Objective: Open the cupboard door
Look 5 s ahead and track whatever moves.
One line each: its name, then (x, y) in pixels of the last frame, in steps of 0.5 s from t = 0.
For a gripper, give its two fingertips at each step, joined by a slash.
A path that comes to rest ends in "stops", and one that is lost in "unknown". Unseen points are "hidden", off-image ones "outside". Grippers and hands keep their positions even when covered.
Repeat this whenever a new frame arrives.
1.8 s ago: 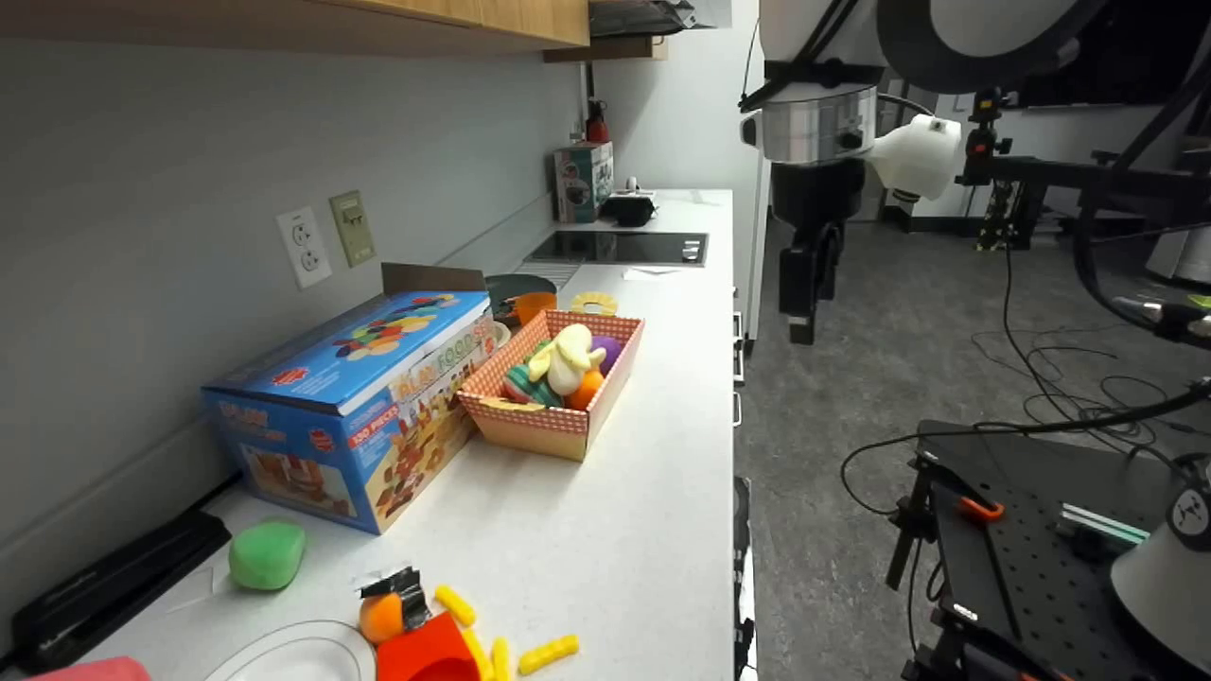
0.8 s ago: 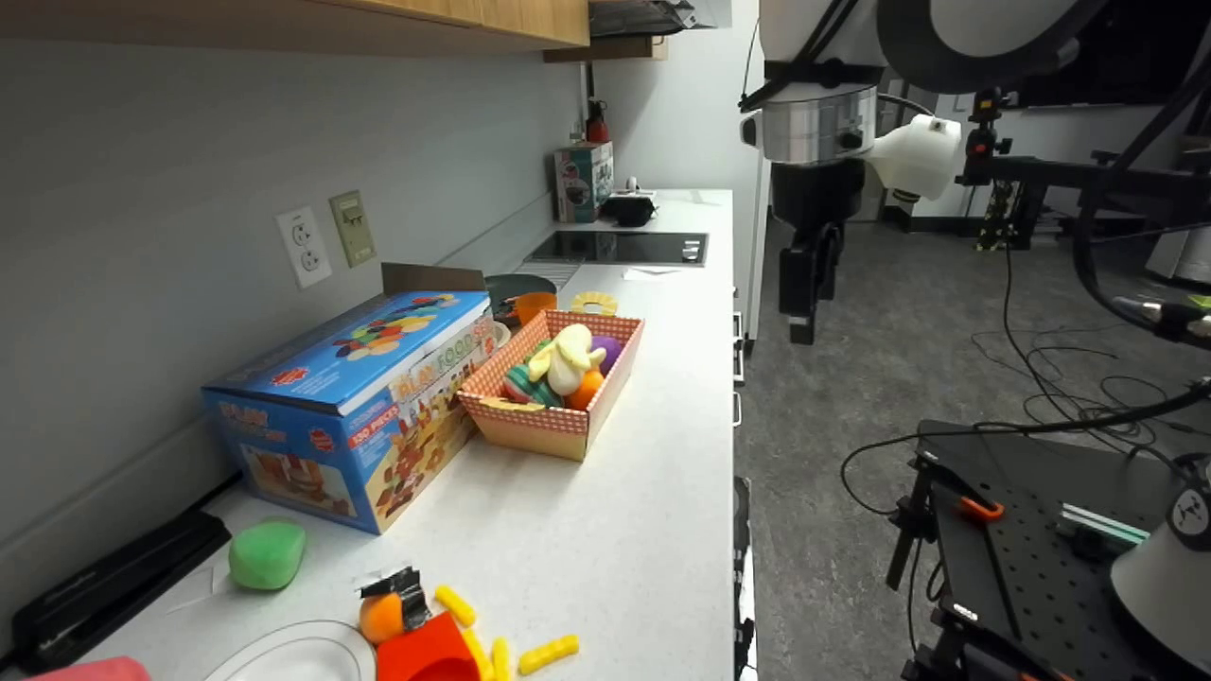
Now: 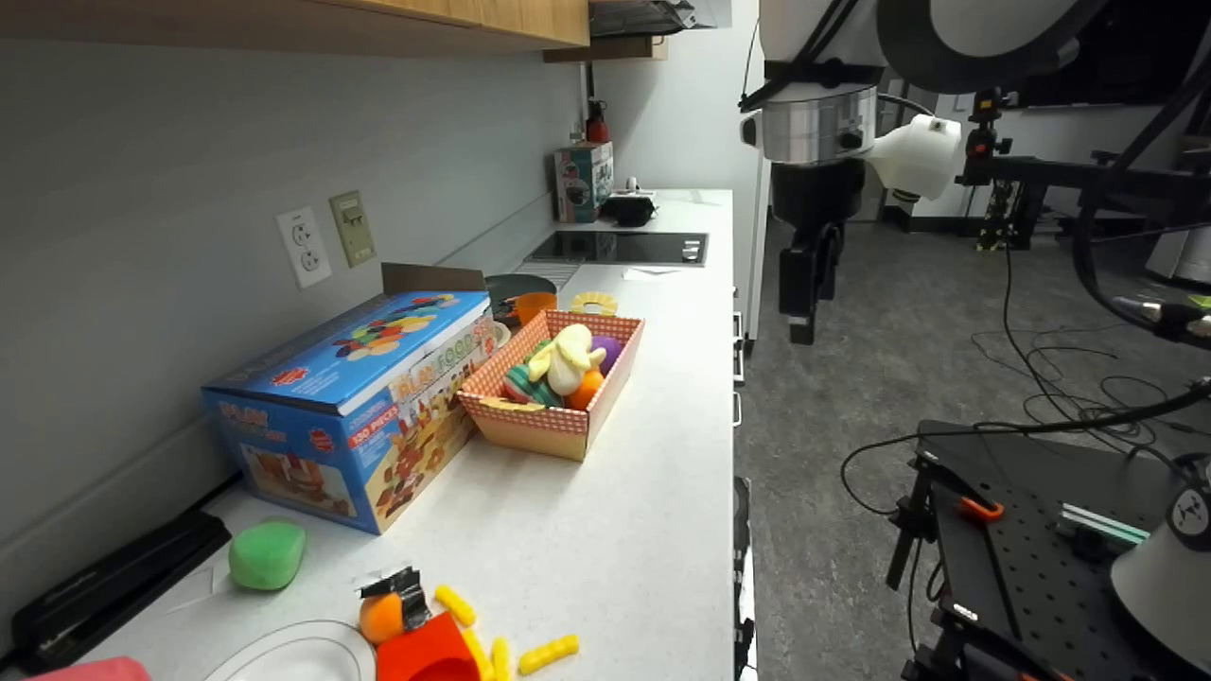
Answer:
gripper: (821, 297)/(801, 339) (821, 297)/(801, 339) (821, 297)/(801, 339) (818, 260)/(795, 298) (824, 196)/(799, 226) (826, 196)/(801, 226) (816, 119)/(787, 137) (815, 13)/(783, 12) stops

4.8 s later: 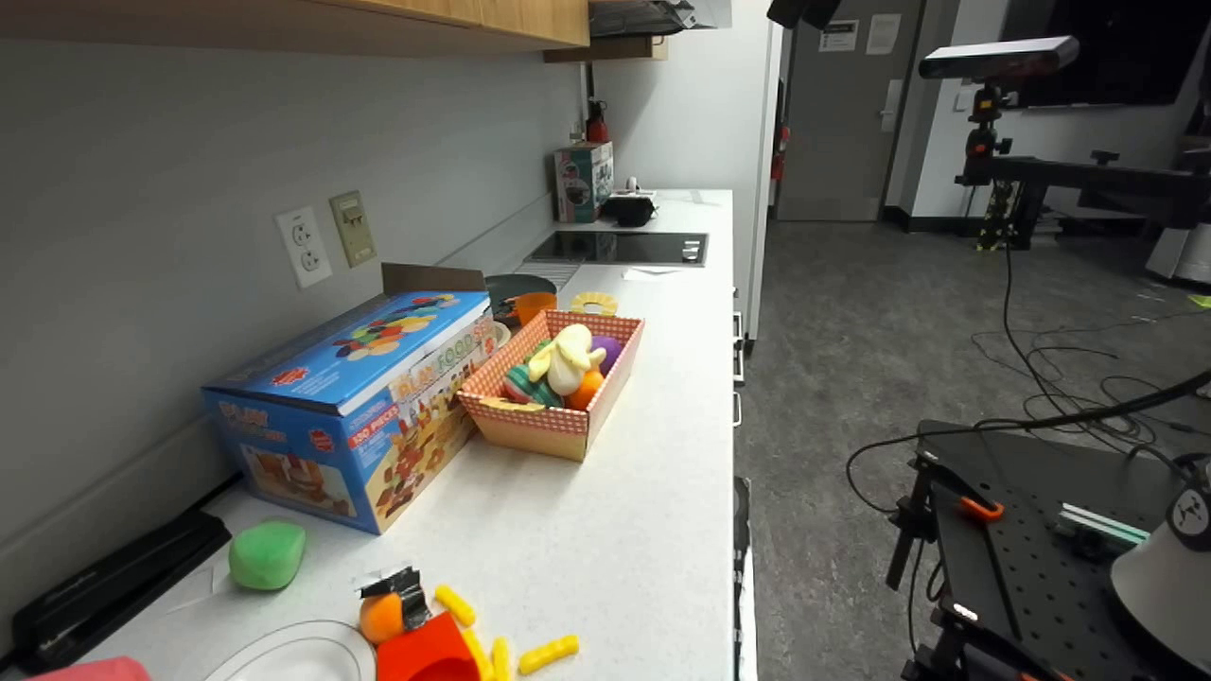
gripper: (814, 20)/(783, 21) (814, 20)/(783, 21) (814, 20)/(783, 21) (814, 20)/(783, 21) (814, 20)/(783, 21) (814, 20)/(783, 21) (814, 20)/(783, 21) (814, 20)/(783, 21) (814, 20)/(783, 21) (813, 15)/(782, 15) outside

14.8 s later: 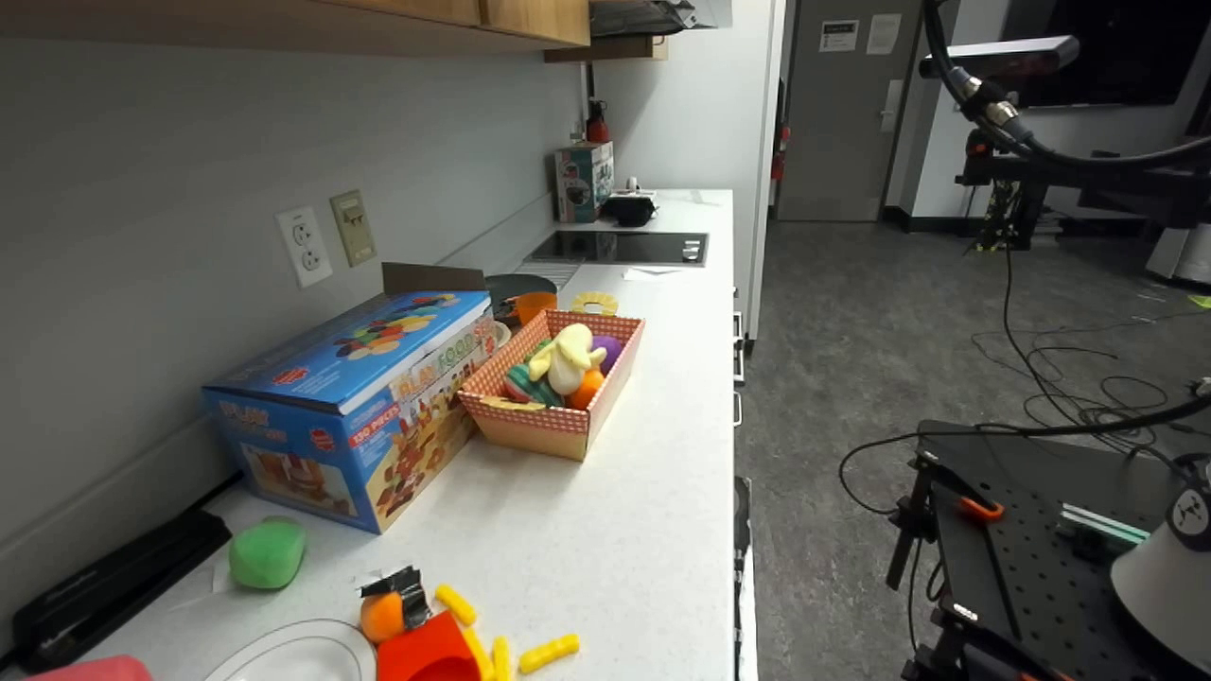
wooden cupboard door: (539, 19) (554, 19) (569, 19) (600, 18) (632, 16) (658, 15) stops

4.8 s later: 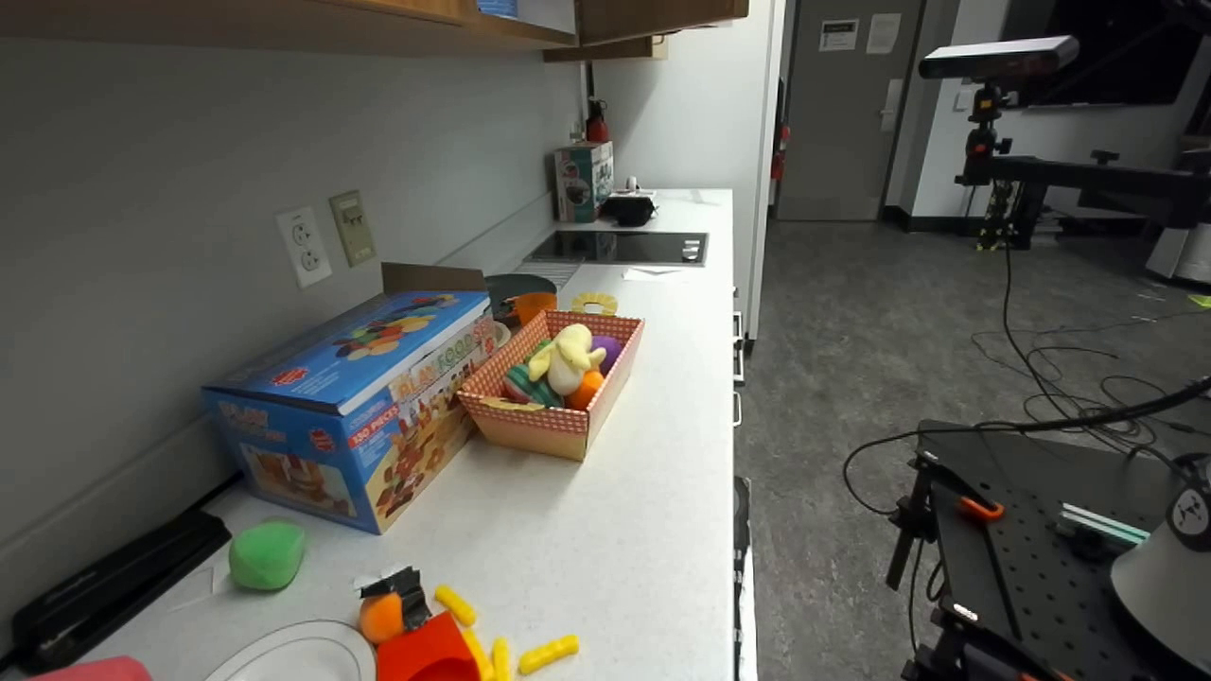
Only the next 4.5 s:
wooden cupboard door: (655, 15) (672, 16) (690, 16) (706, 17) stops

